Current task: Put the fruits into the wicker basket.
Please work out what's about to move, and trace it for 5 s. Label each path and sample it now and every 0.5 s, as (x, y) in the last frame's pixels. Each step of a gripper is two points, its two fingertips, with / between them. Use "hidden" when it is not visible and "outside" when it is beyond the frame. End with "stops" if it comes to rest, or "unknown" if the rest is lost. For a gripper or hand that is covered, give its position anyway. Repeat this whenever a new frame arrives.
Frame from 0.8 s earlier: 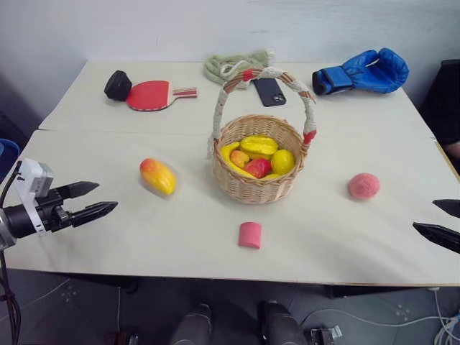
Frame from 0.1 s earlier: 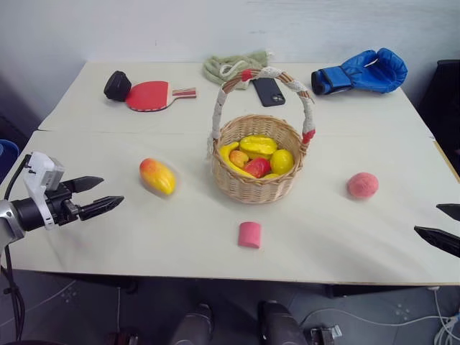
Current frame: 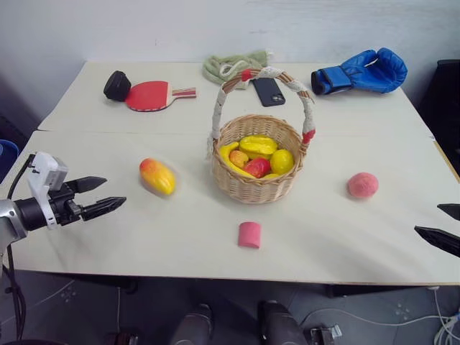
pink half-cylinder block: (249, 235) (248, 234) (245, 233) (246, 227) (340, 234) (408, 237) (411, 241) (415, 244) (416, 247) (416, 244) (415, 242)
yellow-red mango: (157, 176) (156, 177) (152, 178) (151, 179) hidden (149, 180) (153, 177) (156, 175) (162, 175) (201, 161) (241, 146)
pink peach: (363, 185) (360, 184) (356, 182) (354, 180) (354, 180) (352, 179) (357, 181) (361, 184) (364, 185) (362, 184) (360, 182)
wicker basket: (258, 149) (256, 149) (252, 148) (251, 148) (251, 148) (249, 148) (254, 148) (258, 148) (261, 147) (259, 147) (257, 147)
left gripper: (108, 180)/(127, 198) (153, 175)/(165, 203) (173, 189)/(173, 222) (189, 197)/(181, 236) (204, 189)/(198, 227) (203, 180)/(206, 215) (192, 177)/(193, 200) (180, 173)/(181, 186) (174, 172)/(177, 176) (197, 156)/(206, 165) (221, 140)/(236, 155)
right gripper: (436, 206)/(414, 228) (382, 192)/(364, 223) (305, 205)/(294, 235) (247, 216)/(241, 239) (343, 226)/(326, 235) (431, 221)/(396, 226) (389, 198)/(360, 217) (348, 174)/(324, 208) (319, 155)/(298, 200) (349, 169)/(320, 203) (379, 183)/(343, 207)

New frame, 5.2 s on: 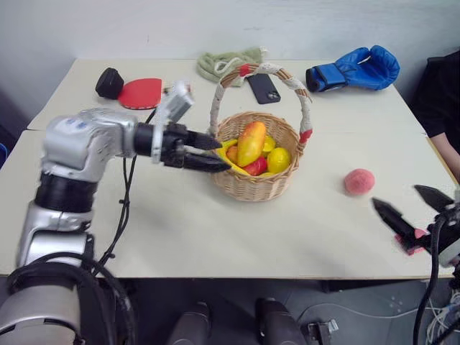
pink half-cylinder block: (413, 241) hidden hidden hidden (406, 231) hidden hidden hidden (407, 229) stops
yellow-red mango: (251, 143) (254, 144) (256, 144) (254, 144) (253, 140) (253, 140) (252, 141) (254, 138) (283, 138) (349, 149) (404, 158)
pink peach: (359, 182) (357, 176) (356, 171) (294, 163) (236, 149) (226, 133) (224, 130) (229, 125) (263, 119) (333, 125) (391, 131)
wicker basket: (256, 147) (253, 146) (250, 146) (246, 146) (243, 144) (244, 143) (243, 143) (246, 138) (275, 134) (339, 141) (392, 149)
left gripper: (222, 145)/(232, 167) (229, 146)/(233, 175) (236, 147)/(235, 182) (221, 142)/(220, 177) (216, 137)/(218, 171) (223, 135)/(226, 169) (230, 129)/(233, 162) (230, 126)/(233, 159) (236, 121)/(240, 154) (247, 114)/(251, 147) (252, 111)/(255, 144)
right gripper: (414, 186)/(372, 198) (392, 179)/(359, 188) (371, 172)/(346, 177) (304, 159)/(283, 175) (258, 137)/(233, 154) (305, 143)/(276, 156) (316, 122)/(286, 129) (299, 116)/(279, 121) (320, 127)/(308, 128) (382, 144)/(365, 141) (451, 165)/(412, 173)

